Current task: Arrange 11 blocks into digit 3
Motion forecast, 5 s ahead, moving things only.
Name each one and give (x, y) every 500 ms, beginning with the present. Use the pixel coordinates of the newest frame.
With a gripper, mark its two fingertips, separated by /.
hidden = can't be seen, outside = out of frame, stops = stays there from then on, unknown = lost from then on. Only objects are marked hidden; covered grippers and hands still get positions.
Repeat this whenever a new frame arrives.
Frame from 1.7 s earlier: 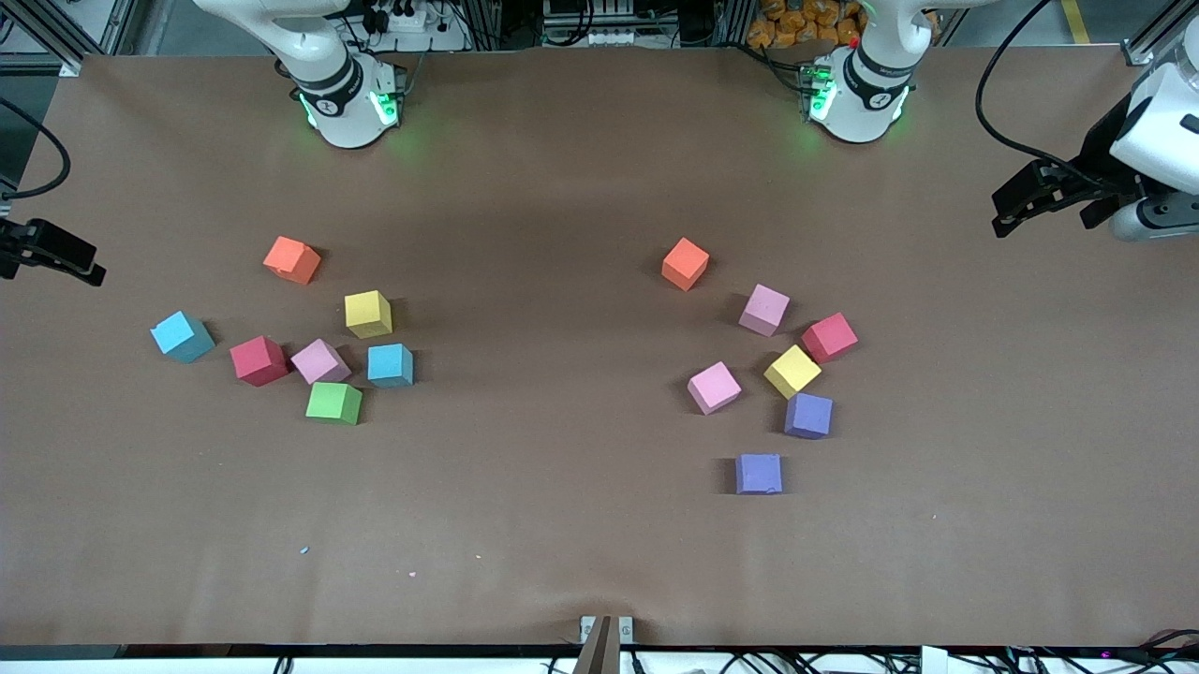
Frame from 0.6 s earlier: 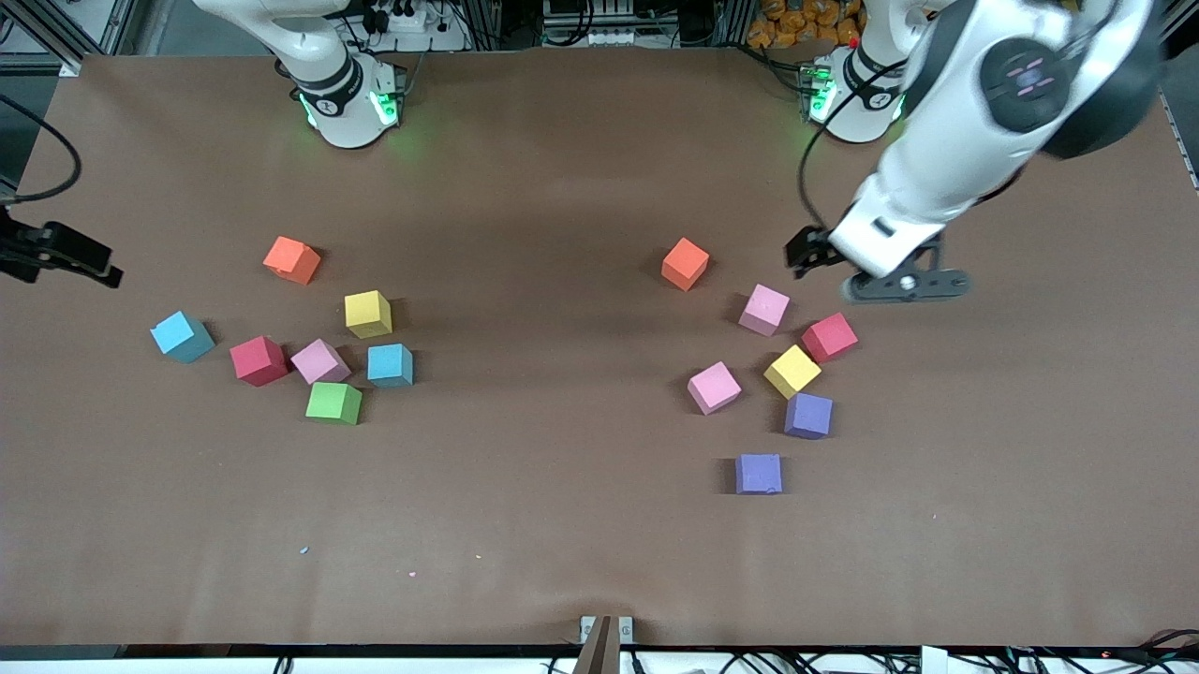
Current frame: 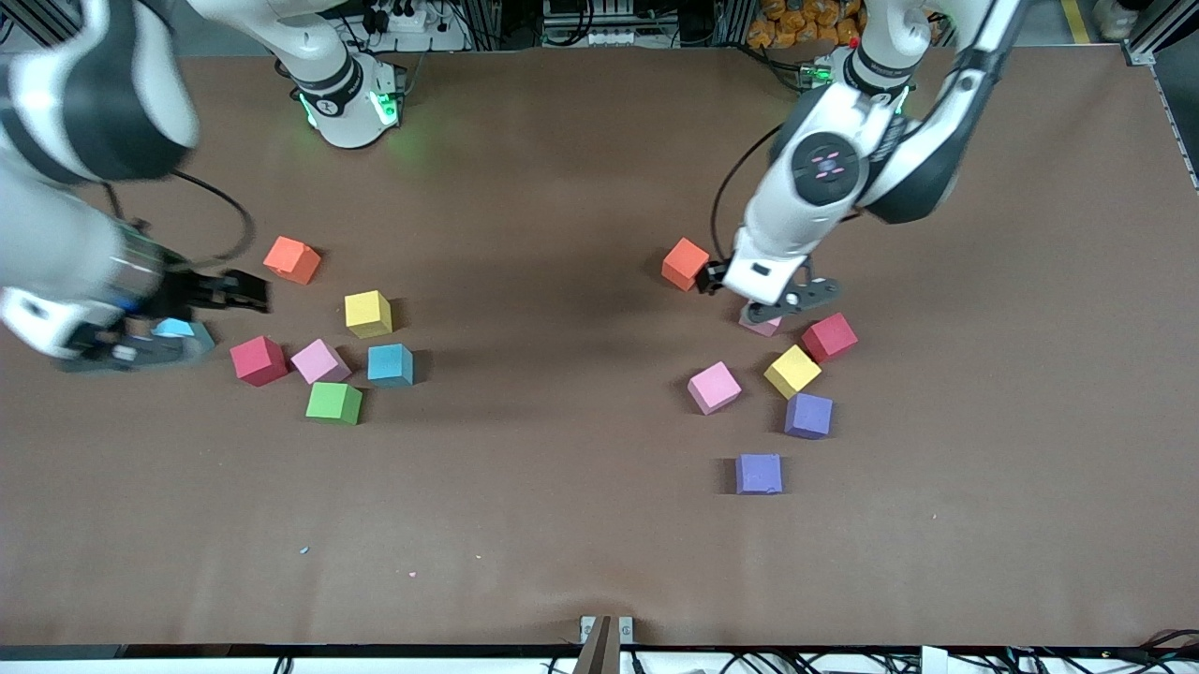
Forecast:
orange cube: (686, 264) (686, 264) (686, 264) (686, 264) (686, 264) hidden hidden hidden hidden (605, 230) (605, 228)
robot's left gripper: (711, 292)/(762, 274) (680, 293)/(721, 262) (676, 287)/(711, 252) (676, 284)/(709, 251) (678, 285)/(707, 249) (675, 285)/(695, 260) (630, 270)/(654, 253) (593, 242)/(622, 239) (592, 236)/(621, 237) (588, 234)/(622, 232) (571, 234)/(617, 228)
robot's right gripper: (202, 315)/(271, 306) (281, 334)/(342, 322) (332, 345)/(387, 332) (348, 345)/(400, 332) (359, 355)/(408, 342) (359, 368)/(408, 357) (372, 364)/(410, 358) (372, 366)/(398, 352) (356, 374)/(372, 349) (363, 375)/(373, 348) (371, 373)/(380, 346)

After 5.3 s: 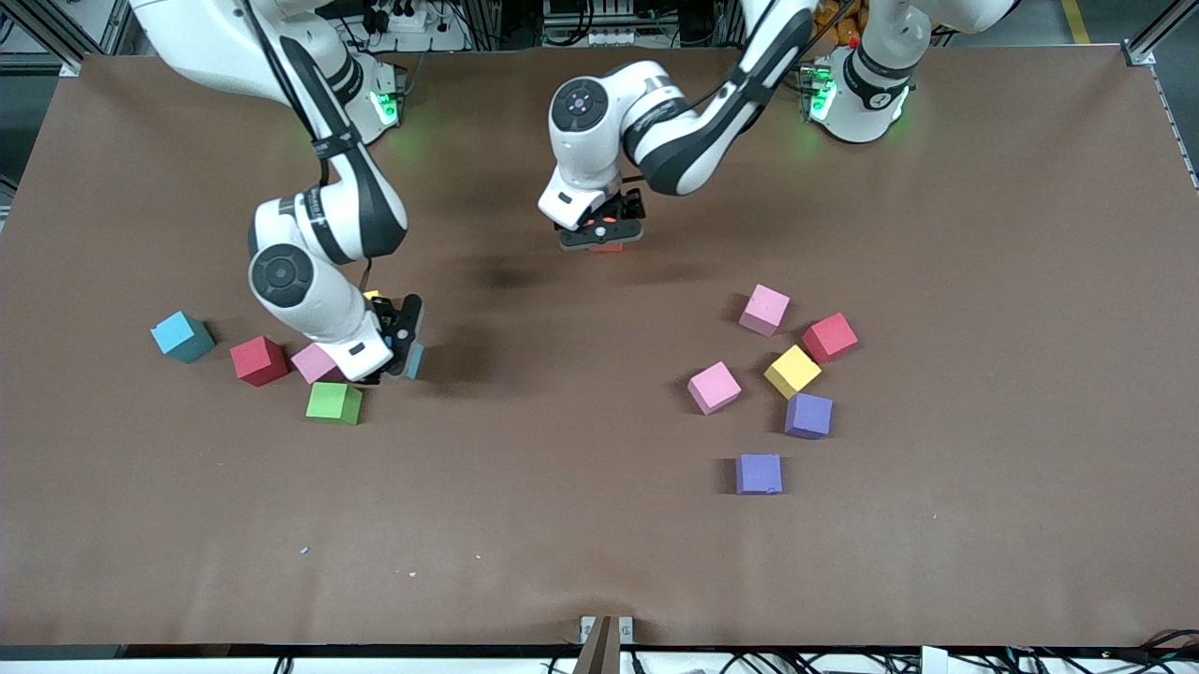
light blue cube: (401, 358) (463, 328) (518, 287) (544, 261) (561, 237) (571, 227) stops
pink cube: (714, 388) (714, 388) (714, 388) (714, 388) (714, 388) (709, 388) (709, 385) (696, 354) (678, 316) (661, 282) (647, 252)
robot's left gripper: (578, 236)/(626, 228) (667, 301)/(716, 279) (715, 379)/(763, 353) (709, 405)/(754, 379) (701, 408)/(742, 379) (697, 407)/(729, 382) (704, 404)/(723, 379) (693, 362)/(705, 333) (681, 328)/(690, 300) (665, 290)/(669, 263) (654, 263)/(657, 237)
robot's right gripper: (387, 369)/(394, 341) (448, 342)/(451, 314) (520, 292)/(522, 266) (534, 269)/(535, 244) (554, 240)/(556, 216) (561, 235)/(562, 212) (562, 237)/(564, 215) (569, 236)/(571, 212) (558, 250)/(565, 209) (498, 281)/(518, 238) (408, 322)/(446, 288)

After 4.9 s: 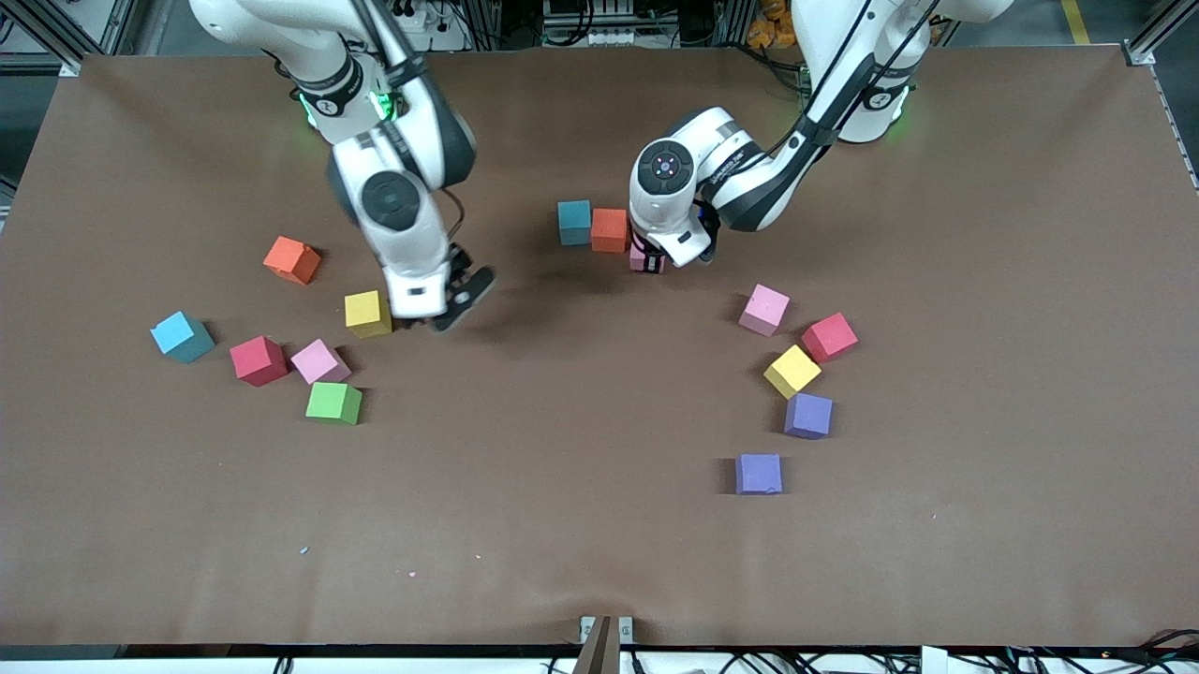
yellow cube: (367, 313) (367, 313) (369, 315) (374, 315) (388, 318) (446, 305) (491, 291) (529, 278) (548, 274) (562, 267) (567, 258)
robot's left gripper: (652, 264)/(655, 238) (656, 261)/(656, 234) (650, 254)/(648, 228) (647, 250)/(646, 224) (645, 246)/(644, 220) (644, 244)/(643, 219) stops
robot's right gripper: (422, 319)/(457, 282) (345, 332)/(394, 312) (337, 326)/(385, 314) (343, 319)/(385, 309) (359, 318)/(386, 313) (429, 303)/(457, 301) (479, 282)/(505, 283) (514, 270)/(539, 275) (535, 265)/(561, 270) (547, 262)/(573, 266) (551, 257)/(577, 261)

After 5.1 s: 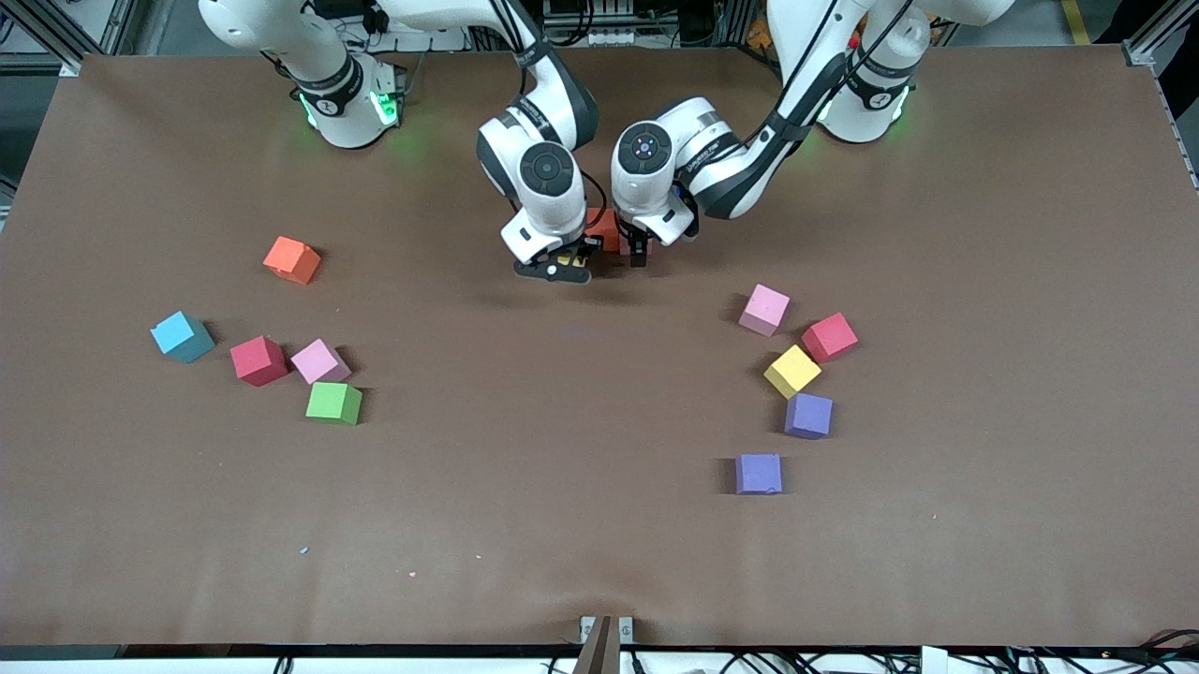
pink cube: (320, 363) (320, 363) (320, 363) (320, 363) (320, 363) (320, 363) (320, 363) (320, 363) (320, 363) (320, 363) (346, 363)
pink cube: (764, 309) (764, 309) (764, 309) (764, 309) (764, 309) (764, 309) (764, 309) (764, 309) (764, 309) (763, 326) (764, 337)
robot's left gripper: (637, 258)/(635, 214) (640, 259)/(639, 215) (654, 270)/(656, 224) (698, 306)/(718, 260) (746, 332)/(770, 289) (765, 341)/(788, 299) (762, 339)/(785, 297) (752, 331)/(774, 289) (754, 326)/(772, 294) (756, 336)/(768, 309) (759, 351)/(769, 322)
robot's right gripper: (553, 255)/(579, 258) (555, 252)/(581, 255) (555, 251)/(580, 254) (548, 249)/(583, 253) (531, 255)/(580, 261) (413, 316)/(467, 322) (294, 382)/(348, 370) (285, 392)/(330, 364) (307, 380)/(348, 349) (303, 378)/(332, 354) (342, 370)/(365, 350)

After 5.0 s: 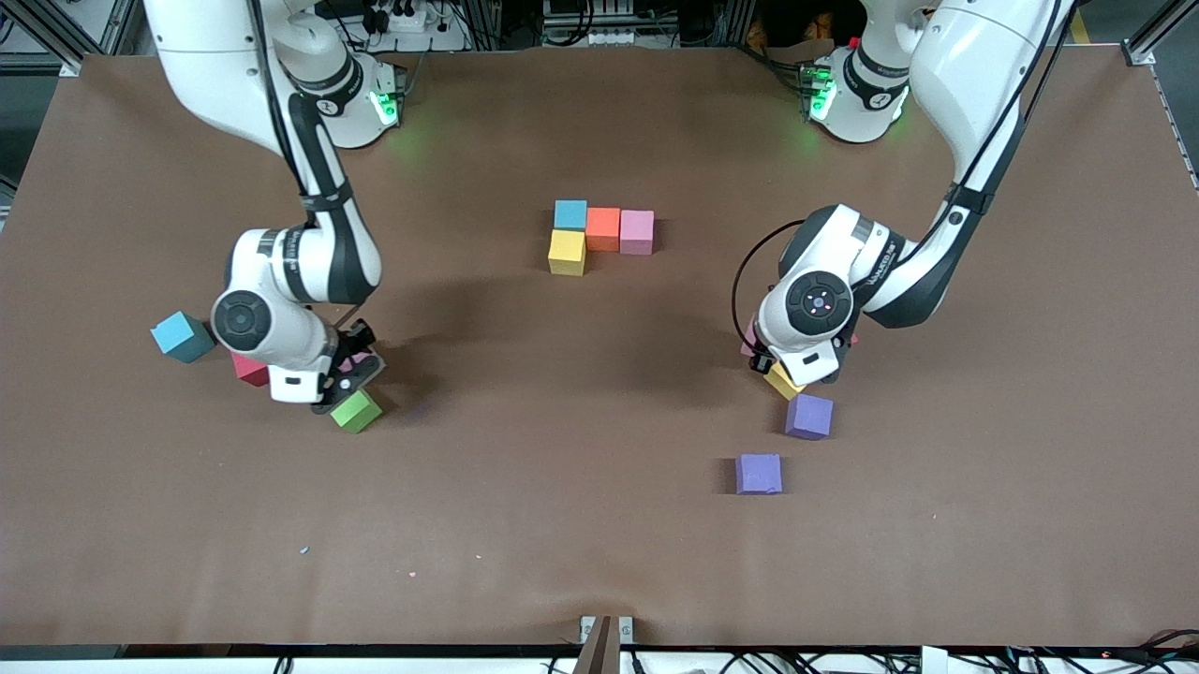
pink cube: (347, 363) (418, 344) (489, 325) (532, 312) (559, 302) (564, 290) stops
pink cube: (764, 337) (743, 329) (722, 320) (717, 318) (717, 318) (717, 318) (717, 318) (714, 319) (694, 317) (648, 302) (620, 292)
robot's left gripper: (759, 352)/(769, 322) (730, 343)/(736, 311) (708, 333)/(715, 302) (711, 336)/(718, 305) (711, 336)/(718, 305) (710, 336)/(718, 305) (710, 336)/(718, 305) (709, 335)/(715, 304) (688, 331)/(690, 301) (645, 313)/(643, 283) (619, 305)/(617, 276)
robot's right gripper: (343, 369)/(366, 350) (407, 351)/(433, 337) (477, 322)/(505, 316) (528, 303)/(555, 302) (546, 297)/(572, 298) (550, 285)/(576, 286) (550, 283)/(576, 283) (541, 283)/(588, 284) (486, 305)/(536, 308) (386, 319)/(442, 316) (338, 354)/(396, 340)

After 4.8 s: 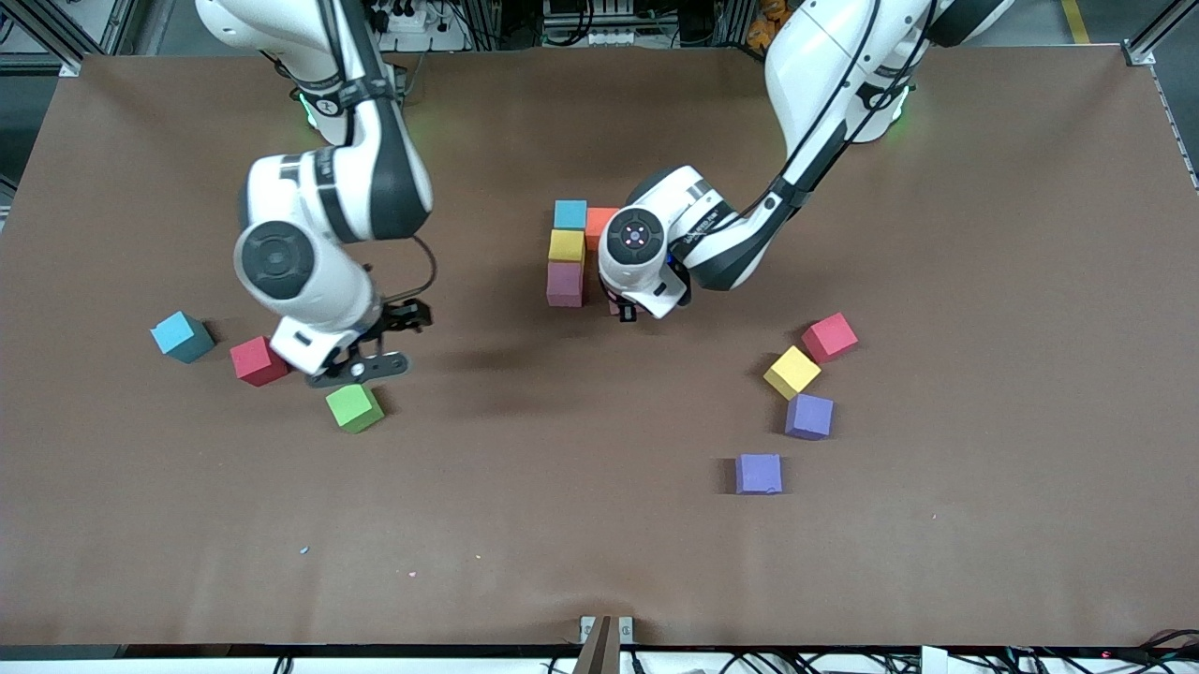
pink cube: (626, 294) (610, 288) (605, 288) stops
robot's left gripper: (625, 306)/(623, 277) (611, 301)/(610, 273) (607, 303)/(606, 274) (603, 304)/(603, 276) (600, 303)/(601, 275) (598, 304)/(600, 276) (596, 305)/(598, 278) (596, 305)/(598, 279) (596, 305)/(598, 279) (593, 315)/(596, 269) (592, 318)/(595, 272)
robot's right gripper: (357, 338)/(415, 328) (330, 371)/(388, 353) (309, 411)/(360, 381) (324, 427)/(369, 392) (320, 439)/(361, 401) (327, 439)/(363, 400) (337, 446)/(373, 404) (332, 435)/(372, 399) (330, 427)/(373, 397) (328, 420)/(372, 394) (326, 414)/(371, 394)

